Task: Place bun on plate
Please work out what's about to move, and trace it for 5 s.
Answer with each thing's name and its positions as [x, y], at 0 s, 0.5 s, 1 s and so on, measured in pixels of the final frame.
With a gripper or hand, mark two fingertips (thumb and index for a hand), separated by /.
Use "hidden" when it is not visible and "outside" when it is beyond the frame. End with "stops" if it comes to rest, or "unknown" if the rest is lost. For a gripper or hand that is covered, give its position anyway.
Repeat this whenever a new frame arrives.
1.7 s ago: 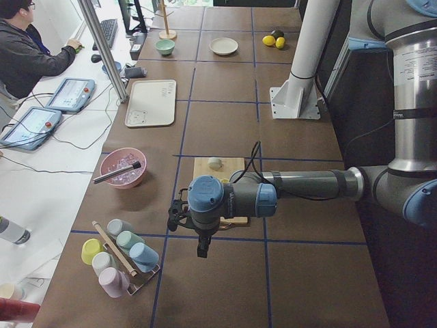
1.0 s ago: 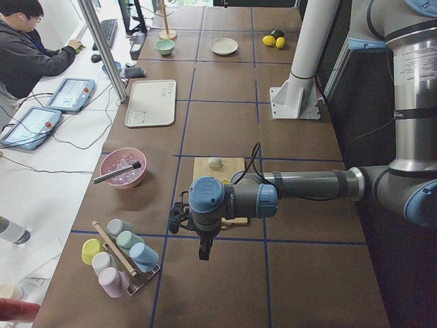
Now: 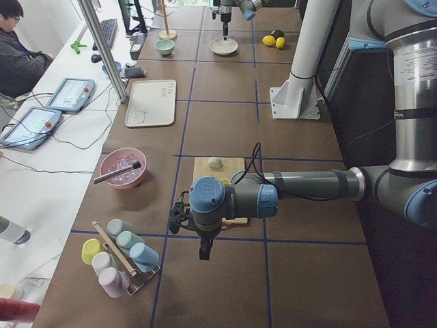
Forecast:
round cream plate: [223, 46] [224, 46] [221, 49] [216, 57] [218, 76] [220, 94] stops
left gripper: [204, 260]/[206, 253] [204, 260]/[206, 253] [204, 260]/[206, 253] [204, 260]/[206, 253] [205, 260]/[206, 253] [205, 260]/[207, 253] [205, 259]/[206, 252] [203, 258]/[205, 251] [192, 246]/[195, 239] [181, 234]/[184, 227] [181, 215]/[184, 208]
right gripper: [225, 40]/[225, 38] [223, 41]/[223, 39] [219, 44]/[219, 42] [216, 50]/[216, 48] [218, 68]/[218, 66] [221, 85]/[221, 83] [218, 86]/[219, 84] [213, 79]/[214, 76] [213, 57]/[214, 53] [214, 34]/[214, 30] [214, 22]/[214, 18]
person's hand: outside [50, 60]/[54, 62] outside outside outside outside outside [68, 39]/[74, 39] [73, 41]/[79, 41] [77, 42]/[84, 44] [80, 43]/[87, 45]

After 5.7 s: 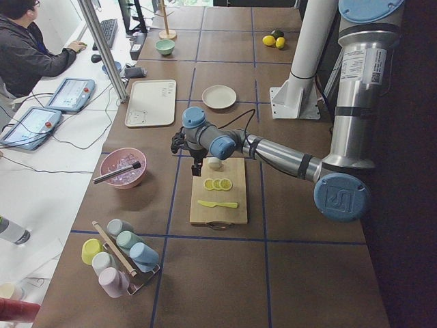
small white bun: [214, 163] [214, 163] [214, 163] [214, 163] [217, 143] [220, 121] [222, 100] stops
left gripper: [196, 176]/[198, 170] [201, 173]/[203, 168] [205, 170]/[207, 165] [210, 167]/[212, 162] [213, 147]/[215, 142] [217, 125]/[218, 121] [220, 103]/[221, 99] [221, 97]/[222, 94] [219, 97]/[220, 93] [215, 97]/[217, 93] [210, 107]/[212, 102]

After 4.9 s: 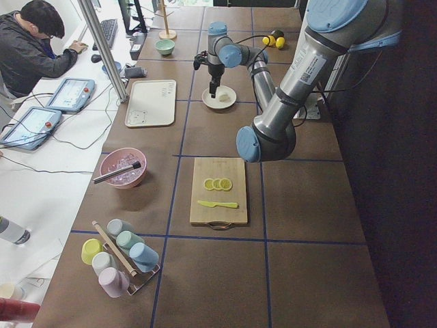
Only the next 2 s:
left gripper: [212, 98]/[214, 93] [199, 143]/[202, 137] [186, 188]/[190, 181] [201, 219]/[203, 212] [209, 236]/[210, 230]

